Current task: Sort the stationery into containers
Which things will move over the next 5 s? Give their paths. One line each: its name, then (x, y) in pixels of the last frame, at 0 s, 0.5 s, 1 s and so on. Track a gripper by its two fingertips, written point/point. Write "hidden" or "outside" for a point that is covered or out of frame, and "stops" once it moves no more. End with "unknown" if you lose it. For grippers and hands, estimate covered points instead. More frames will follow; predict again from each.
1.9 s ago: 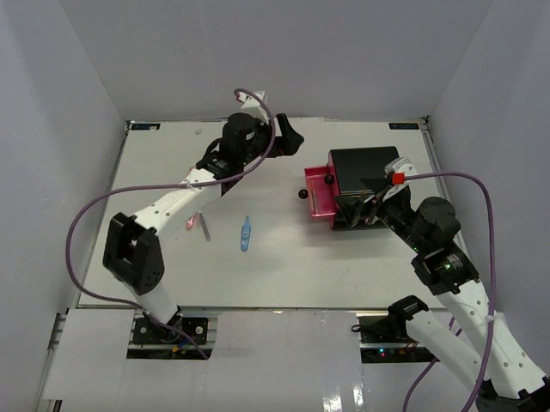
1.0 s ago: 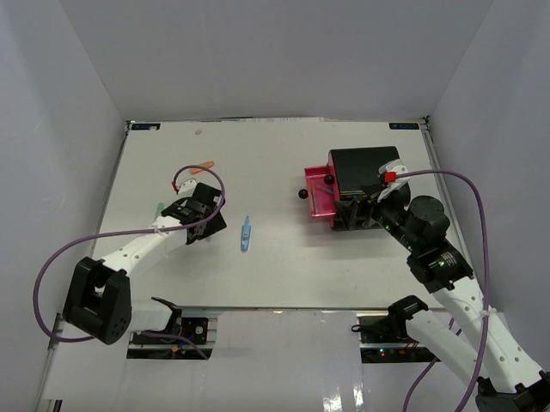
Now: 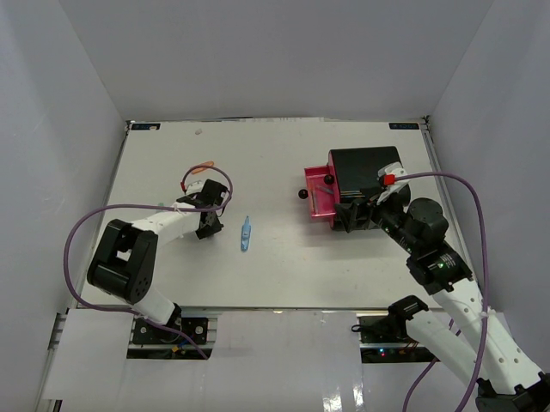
purple pen: hidden hidden (243, 185) (262, 182) (274, 180) (275, 179) (275, 179) (274, 180) (276, 180) (286, 181) (304, 188)
robot's left gripper: (206, 234)/(211, 232) (218, 221)/(220, 220) (258, 186)/(259, 187) (270, 190)/(270, 192) (272, 193)/(273, 195) (273, 191)/(273, 192) (273, 192)/(274, 194) (274, 191)/(274, 192) (275, 189)/(276, 196) (252, 180)/(268, 195) (202, 217)/(225, 210)
robot's right gripper: (335, 203)/(360, 189) (328, 207)/(352, 191) (300, 191)/(316, 172) (272, 189)/(284, 169) (264, 186)/(271, 169) (261, 184)/(265, 173) (260, 186)/(263, 176) (260, 184)/(262, 177) (262, 184)/(263, 182) (274, 181)/(275, 179) (294, 193)/(296, 191)

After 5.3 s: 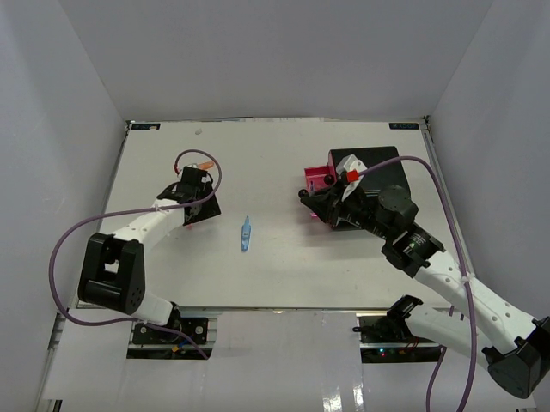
purple pen: (311, 195) (313, 196) (316, 197) (318, 198) (314, 198) (297, 196) (281, 194) (275, 191) (271, 188) stops
clear pen cap: hidden hidden hidden hidden hidden hidden (251, 151) (260, 156) (266, 161) (268, 164) (269, 167)
robot's left gripper: (195, 219)/(215, 213) (195, 223)/(209, 219) (195, 225)/(208, 221) (193, 219)/(206, 215) (198, 217)/(202, 216) (220, 185)/(222, 185) (252, 145)/(253, 146) (262, 148)/(262, 150) (267, 153)/(267, 156) (269, 159)/(269, 161) (270, 162)/(271, 164)
robot's right gripper: (301, 197)/(303, 195) (305, 201)/(307, 198) (307, 200)/(309, 197) (308, 200)/(310, 198) (308, 200)/(310, 198) (296, 206)/(297, 204) (270, 198)/(271, 195) (261, 195)/(262, 193) stops

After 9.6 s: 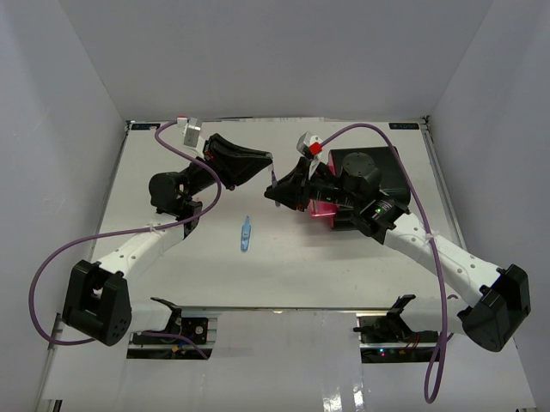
clear pen cap: (271, 162) (271, 162) (272, 167) (271, 173) (267, 181) (273, 175) stops
robot's left gripper: (271, 156)/(271, 158) (272, 156)/(272, 158) (273, 161)/(273, 162) (272, 168)/(272, 170) (267, 176)/(267, 179) (263, 152)/(270, 173) (267, 138)/(278, 154) (277, 149)/(285, 159) (282, 154)/(287, 160) (285, 158)/(287, 160) (286, 161)/(287, 163)

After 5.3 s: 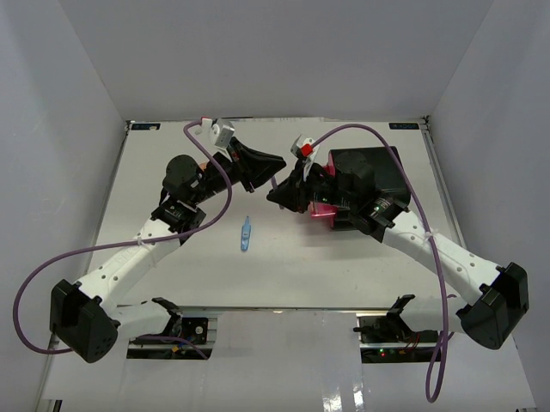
purple pen: (277, 190) (274, 185) (278, 181) (279, 176) (281, 172) (283, 168) (286, 164) (297, 168) (309, 175) (316, 188) (321, 201)
clear pen cap: (272, 177) (270, 172) (273, 168) (274, 163) (276, 159) (278, 154) (280, 152) (291, 158) (306, 166) (318, 179) (327, 192)
robot's left gripper: (285, 162)/(286, 164) (283, 157)/(284, 159) (283, 154)/(285, 156) (284, 149)/(286, 151) (287, 145)/(289, 147) (289, 143)/(291, 145) (282, 125)/(288, 128) (255, 86)/(272, 93) (225, 161)/(249, 163) (211, 183)/(237, 186) (230, 186)/(252, 194)
robot's right gripper: (267, 193)/(269, 191) (265, 187)/(266, 185) (268, 183)/(269, 181) (269, 178)/(270, 176) (271, 173)/(272, 171) (273, 172)/(275, 170) (281, 158)/(282, 156) (289, 183)/(291, 181) (309, 185)/(311, 184) (308, 184)/(317, 183) (315, 158)/(342, 151)

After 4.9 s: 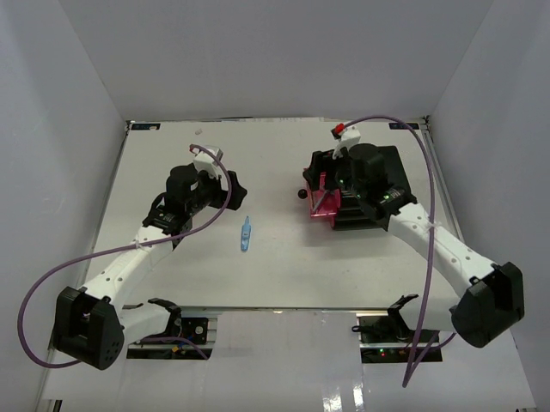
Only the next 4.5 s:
pink drawer with black knob: (322, 193) (322, 193) (322, 193) (322, 193) (327, 193) (332, 193) (337, 192) stops
robot's left gripper: (222, 184)/(246, 191) (262, 186)/(280, 198) (283, 189)/(296, 202) (298, 190)/(306, 201) (313, 185)/(320, 196) (322, 187)/(329, 198) (308, 185)/(320, 199) (301, 190)/(313, 204) (309, 200)/(318, 212) (318, 197)/(326, 209)
robot's right gripper: (305, 172)/(327, 166) (380, 135)/(410, 140) (383, 148)/(407, 157) (379, 155)/(401, 164) (378, 156)/(400, 164) (375, 156)/(396, 164) (377, 156)/(400, 164) (380, 149)/(406, 153) (362, 152)/(386, 149) (351, 163)/(374, 161)

